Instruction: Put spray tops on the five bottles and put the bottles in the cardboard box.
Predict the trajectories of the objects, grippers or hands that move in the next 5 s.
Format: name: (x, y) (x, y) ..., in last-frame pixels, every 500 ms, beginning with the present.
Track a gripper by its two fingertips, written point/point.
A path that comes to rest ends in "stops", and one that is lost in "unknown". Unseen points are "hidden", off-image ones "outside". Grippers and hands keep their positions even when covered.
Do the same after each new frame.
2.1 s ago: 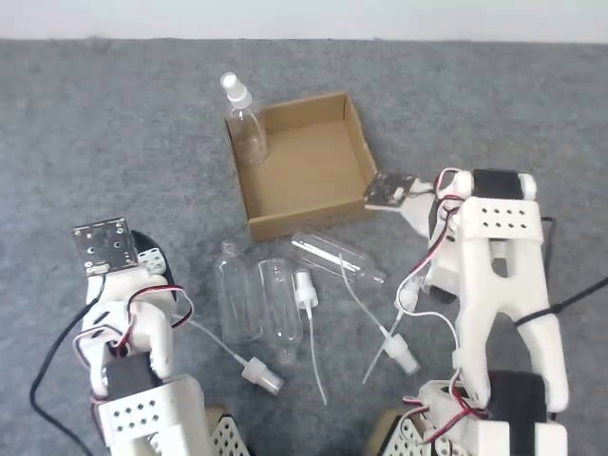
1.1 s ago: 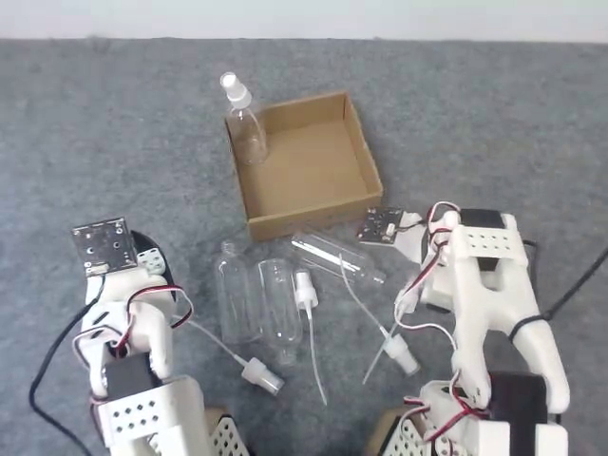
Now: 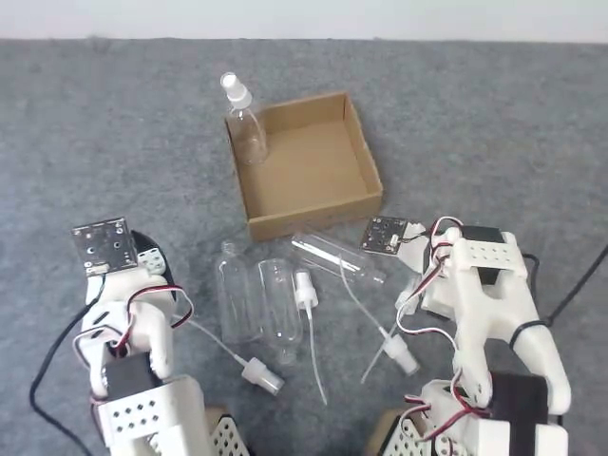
clear plastic bottle: (474, 323) (474, 323) (474, 323) (474, 323) (474, 323) (473, 322) (473, 310) (475, 291) (476, 272) (476, 264) (477, 257)
left gripper: (126, 232)/(132, 230) (126, 232)/(132, 230) (126, 232)/(132, 230) (126, 232)/(132, 230) (126, 232)/(132, 230) (126, 232)/(132, 230) (126, 232)/(132, 230) (126, 232)/(132, 230) (126, 232)/(132, 230) (126, 232)/(132, 230) (166, 228)/(174, 228)
right gripper: (451, 329)/(470, 285) (455, 330)/(481, 291) (458, 331)/(489, 295) (458, 332)/(491, 297) (457, 333)/(489, 301) (456, 332)/(486, 305) (452, 315)/(487, 291) (447, 287)/(491, 269) (443, 260)/(494, 246) (443, 241)/(499, 236) (445, 236)/(499, 235)

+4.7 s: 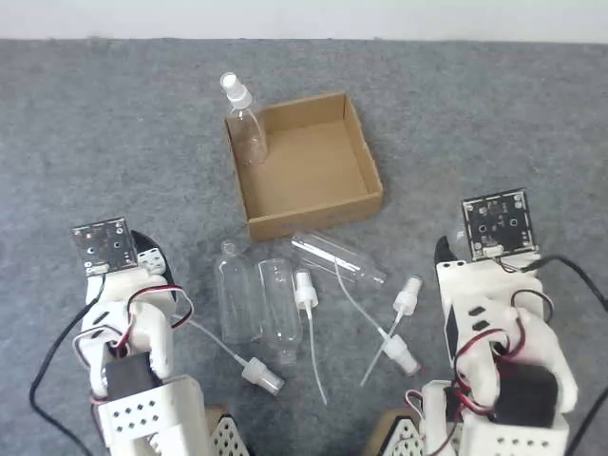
clear plastic bottle: (476, 264) (477, 253) (480, 249) (504, 252) (529, 256) (539, 258) stops
left gripper: (126, 232)/(132, 230) (192, 226)/(202, 227) (253, 223)/(276, 232) (308, 240)/(333, 255) (363, 257)/(389, 278) (386, 269)/(413, 292) (389, 276)/(415, 298) (391, 284)/(417, 305) (394, 288)/(417, 307) (396, 291)/(415, 305) (394, 287)/(411, 300)
right gripper: (445, 236)/(501, 235) (446, 237)/(499, 235) (448, 232)/(503, 231) (476, 233)/(531, 238) (504, 233)/(560, 245) (515, 234)/(571, 248) stops

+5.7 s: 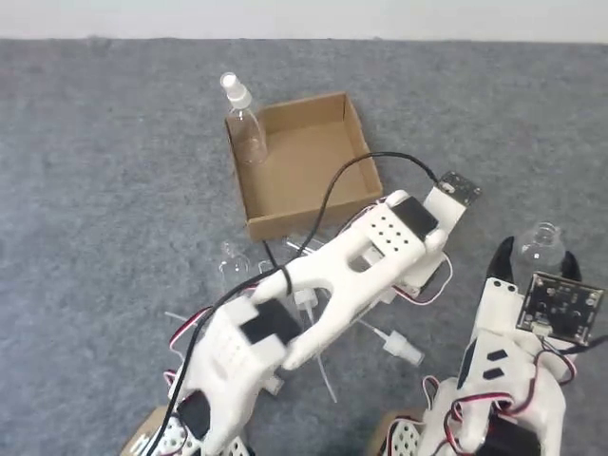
clear plastic bottle: (536, 259) (534, 259) (523, 256) (490, 251) (448, 246) (407, 240) (338, 251) (328, 263) (318, 275) (309, 284) (308, 286)
white spray top with tube: (386, 296) (374, 295) (368, 265) (340, 234) (297, 215) (253, 196) (203, 201) (196, 198) (189, 194) (188, 192) (213, 199)
left gripper: (389, 278)/(405, 291) (381, 272)/(397, 285) (377, 240)/(395, 251) (345, 209)/(367, 216) (293, 191)/(319, 196) (240, 174)/(271, 175) (174, 184)/(208, 178) (164, 182)/(198, 174) (155, 180)/(188, 171) (153, 179)/(185, 169) (180, 183)/(212, 176)
right gripper: (512, 237)/(568, 251) (510, 237)/(566, 252) (499, 236)/(554, 247) (464, 234)/(517, 237) (420, 233)/(470, 227) (375, 232)/(423, 217) (302, 244)/(344, 216) (293, 260)/(332, 229) (284, 275)/(321, 243) (276, 288)/(311, 254) (275, 290)/(308, 255)

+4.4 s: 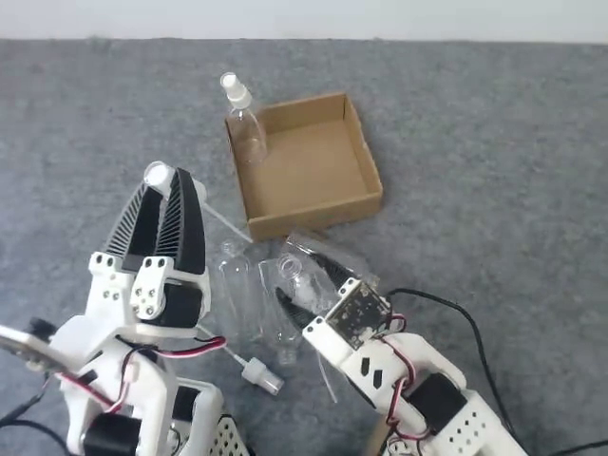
clear plastic bottle: (310, 284) (308, 285) (306, 287) (312, 279) (314, 276) (314, 275) (313, 272) stops
white spray top with tube: (183, 191) (208, 198) (233, 205) (266, 218) (283, 234) (290, 248) stops
left gripper: (147, 179)/(180, 168) (174, 182)/(207, 175) (202, 185)/(234, 181) (241, 195)/(270, 196) (262, 202)/(294, 208) (270, 207)/(303, 215) (263, 203)/(283, 209) (256, 200)/(262, 203) (280, 208)/(286, 210) (240, 193)/(248, 197) (218, 194)/(224, 196)
right gripper: (276, 288)/(312, 254) (275, 290)/(309, 255) (274, 291)/(306, 256) (277, 282)/(311, 246) (278, 277)/(313, 242) (278, 277)/(313, 242) (277, 273)/(312, 239) (276, 270)/(312, 237) stops

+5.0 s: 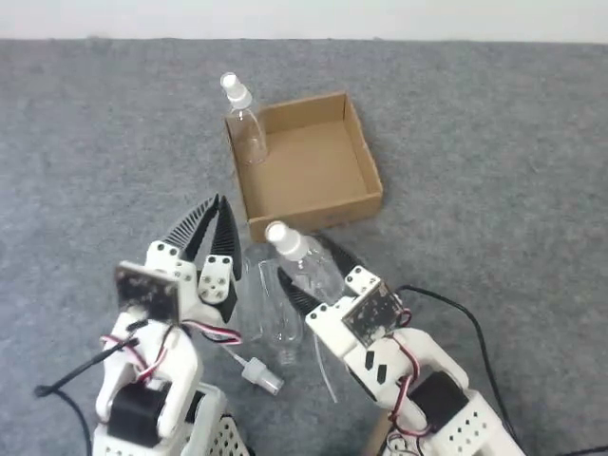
clear plastic bottle: (313, 268) (303, 275) (304, 275) (310, 276) (313, 260) (313, 262) (311, 235) (309, 207) (296, 183) (271, 167) (255, 159)
white spray top with tube: (289, 245) (280, 252) (289, 252) (307, 272) (315, 260) (314, 262) (312, 233) (309, 203) (295, 173) (265, 148) (245, 135)
left gripper: (218, 194)/(224, 196) (246, 213)/(252, 214) (261, 213)/(266, 216) (283, 228)/(288, 230) (217, 205)/(223, 207) (139, 218)/(144, 218) (138, 221)/(144, 220) (138, 224)/(144, 223) stops
right gripper: (278, 267)/(314, 234) (269, 274)/(303, 239) (270, 273)/(305, 237) (273, 281)/(306, 243) (287, 266)/(322, 236) (288, 269)/(322, 238) (283, 240)/(321, 208) (279, 210)/(321, 178) (265, 182)/(309, 151) (243, 163)/(286, 138) (231, 157)/(274, 135)

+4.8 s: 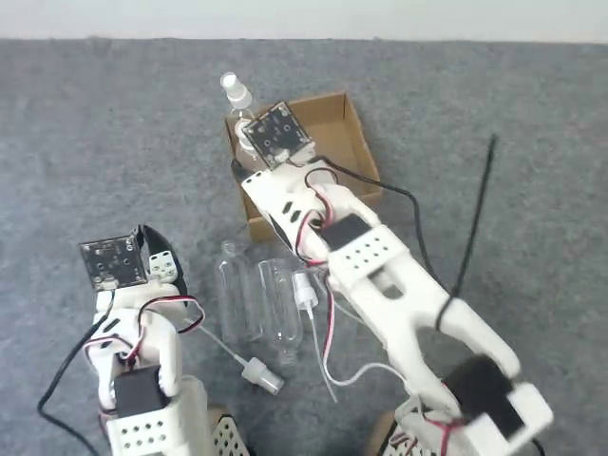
clear plastic bottle: (258, 161) (250, 156) (259, 152) (257, 146) (263, 148) (266, 150) (265, 151) (254, 152) (254, 152) (259, 153) (261, 154)
white spray top with tube: (249, 138) (239, 130) (249, 120) (248, 116) (256, 118) (260, 120) (259, 122) (246, 120) (246, 120) (253, 121) (256, 122)
right gripper: (234, 159)/(276, 136) (226, 155)/(269, 134) (233, 148)/(278, 135) (230, 142)/(277, 132) (236, 146)/(282, 134) (238, 149)/(285, 136) (238, 152)/(289, 137) (228, 155)/(284, 138) (228, 155)/(284, 138) (239, 164)/(292, 145) (250, 172)/(301, 152)

